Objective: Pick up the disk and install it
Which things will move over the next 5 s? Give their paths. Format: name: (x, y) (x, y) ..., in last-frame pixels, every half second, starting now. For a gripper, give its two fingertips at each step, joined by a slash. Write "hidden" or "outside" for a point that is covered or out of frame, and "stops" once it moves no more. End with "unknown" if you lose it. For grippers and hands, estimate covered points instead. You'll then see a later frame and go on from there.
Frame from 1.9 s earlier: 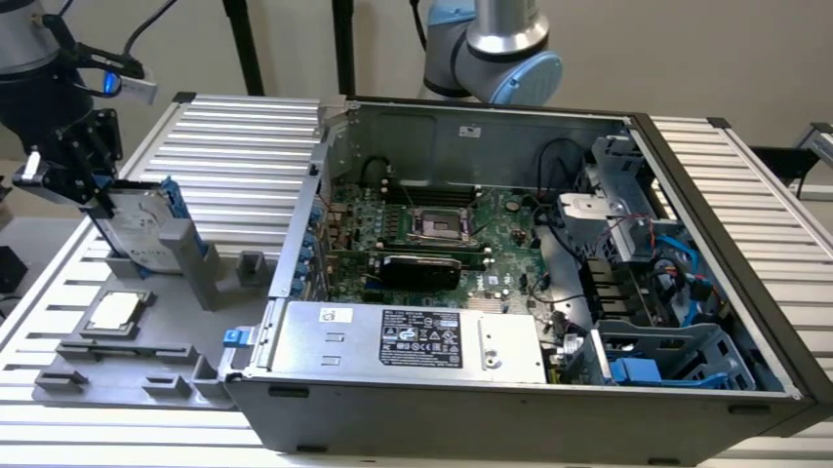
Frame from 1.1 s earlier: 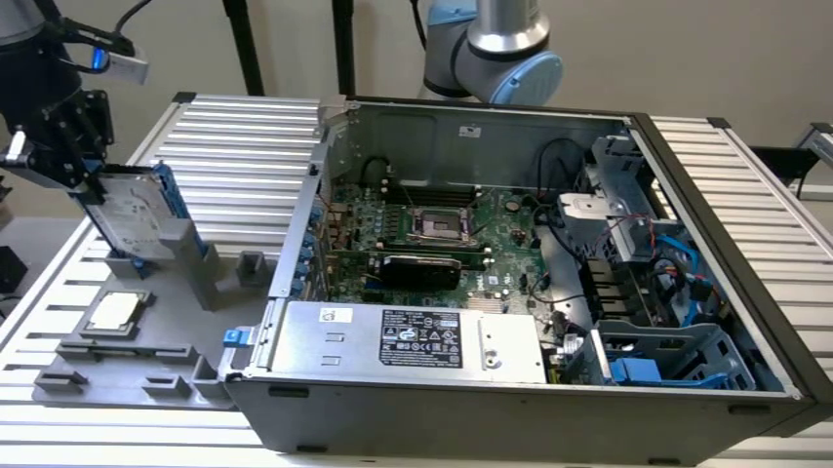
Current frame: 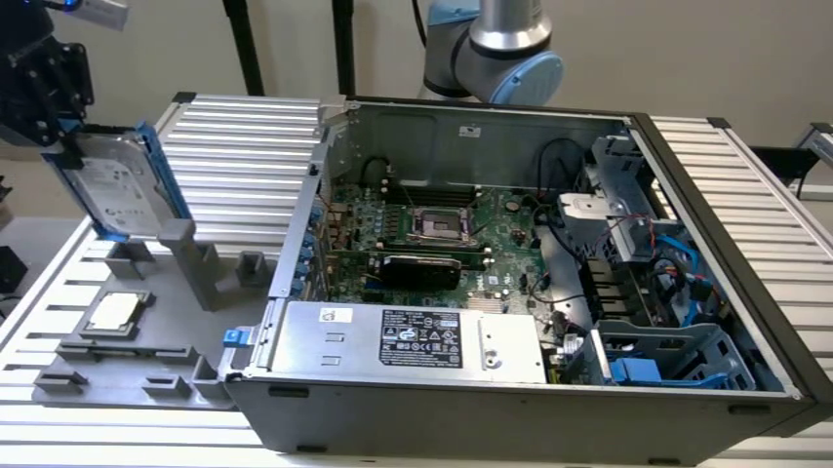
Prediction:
hard disk in blue caddy: (125, 181) (120, 166) (131, 148) (146, 130) (162, 120) (181, 115) (202, 114) (224, 114) (247, 113) (270, 112) (293, 112)
gripper: (86, 151)/(74, 164) (86, 133)/(74, 146) (96, 114)/(84, 127) (109, 93)/(97, 106) (126, 81)/(114, 94) (148, 81)/(136, 93) (170, 79)/(159, 91) (191, 74)/(182, 87) (214, 68)/(205, 81) (238, 71)/(230, 84) (263, 75)/(256, 88)

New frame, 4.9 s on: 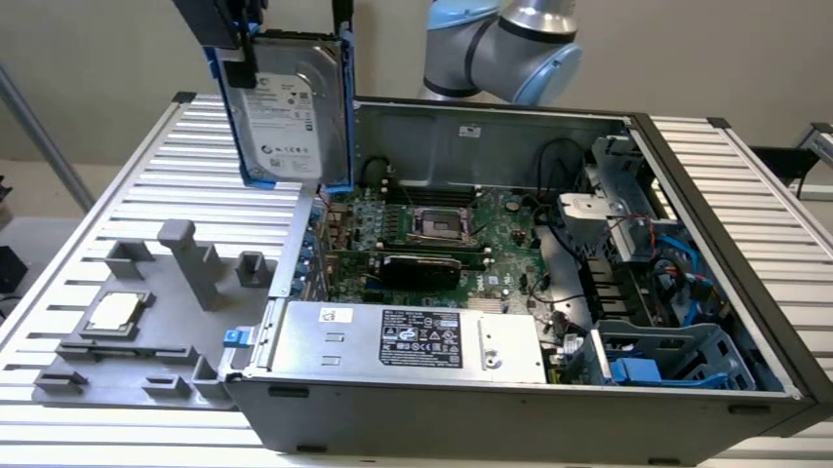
hard disk in blue caddy: (288, 112) (314, 115) (338, 119) (363, 123) (389, 129) (418, 136) (448, 144) (478, 154) (509, 164) (540, 173) (572, 184)
gripper: (258, 74)/(251, 87) (283, 77)/(277, 91) (309, 80)/(304, 94) (335, 85)/(331, 99) (360, 91)/(358, 106) (387, 98)/(386, 113) (415, 106)/(415, 121) (444, 114)/(445, 130) (474, 122)/(476, 139) (505, 131)/(509, 148) (535, 140)/(541, 159)

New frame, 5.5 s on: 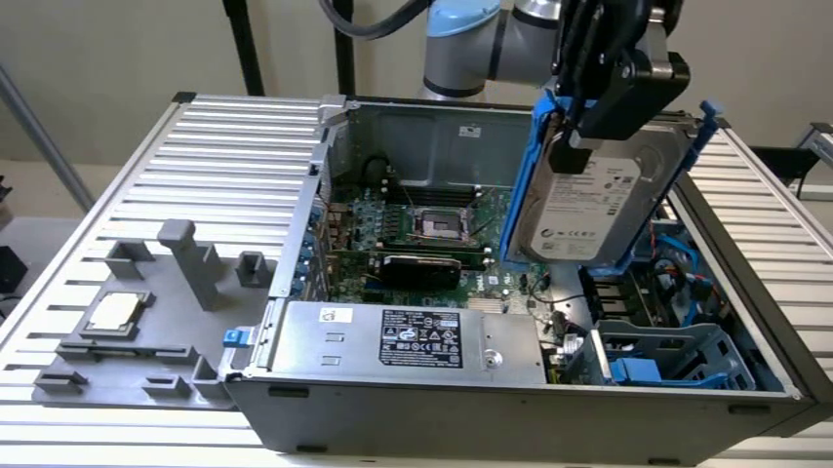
hard disk in blue caddy: (603, 195) (626, 210) (649, 225) (672, 240) (693, 246) (713, 250) (734, 254) (742, 256) (742, 256) (739, 257) (730, 260)
gripper: (561, 152)/(569, 172) (576, 169)/(585, 191) (596, 187)/(606, 211) (631, 200)/(644, 226) (669, 207)/(685, 234) (704, 210)/(722, 237) (727, 211)/(747, 237) (728, 211)/(747, 237) (727, 211)/(747, 237) (724, 211)/(743, 238) (712, 216)/(731, 242)

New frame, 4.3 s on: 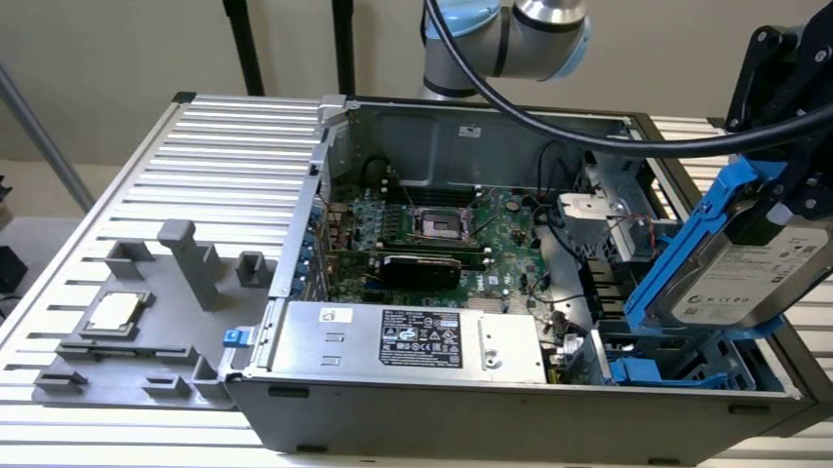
hard disk in blue caddy: (742, 256) (734, 259) (725, 263) (716, 269) (713, 275) (714, 279) (715, 282) (716, 285) (714, 288) (712, 290) (709, 293)
gripper: (727, 211)/(746, 238) (717, 213)/(736, 240) (705, 221)/(724, 247) (697, 229)/(715, 255) (693, 234)/(711, 260) (698, 236)/(716, 263) (697, 241)/(715, 268) (700, 242)/(718, 269) (699, 245)/(717, 272) (696, 249)/(714, 276) (693, 252)/(710, 279)

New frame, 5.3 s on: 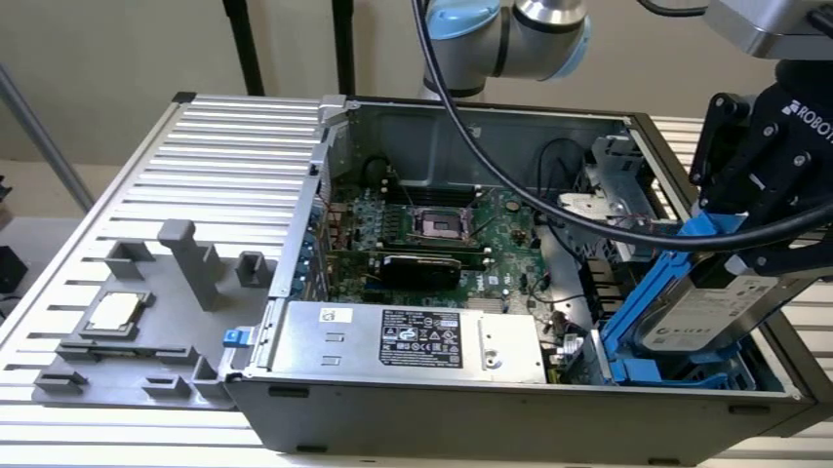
hard disk in blue caddy: (708, 295) (706, 295) (703, 295) (701, 295) (699, 295) (687, 310) (668, 334) (649, 358) stops
gripper: (691, 255)/(708, 281) (688, 257)/(705, 284) (684, 257)/(700, 283) (679, 254)/(695, 280) (677, 255)/(693, 280) (676, 255)/(692, 280) (673, 252)/(693, 284) (674, 252)/(694, 284) (685, 252)/(706, 284) (691, 261)/(701, 276) (696, 268)/(696, 268)

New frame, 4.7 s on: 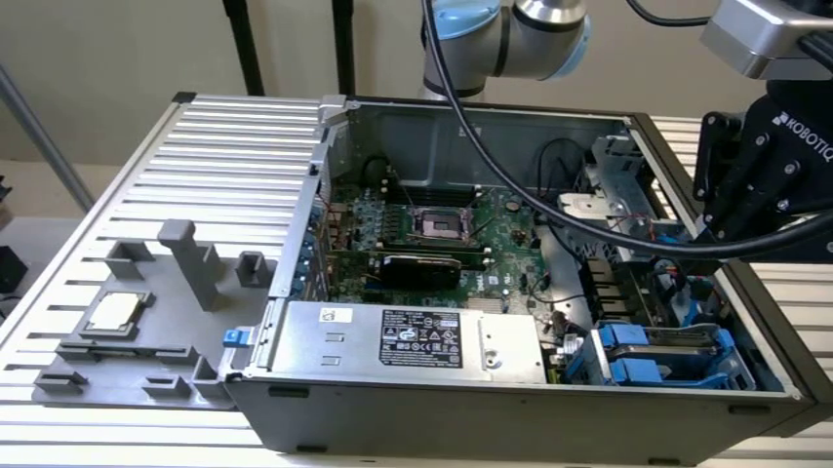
gripper: (693, 264)/(699, 273) (696, 268)/(696, 268) (696, 268)/(696, 268) (696, 268)/(696, 268) (713, 269)/(714, 269) (739, 274)/(740, 274) (759, 280)/(760, 281) (754, 283)/(754, 284) (744, 286)/(744, 287) (732, 292)/(732, 293) (715, 297)/(715, 298)

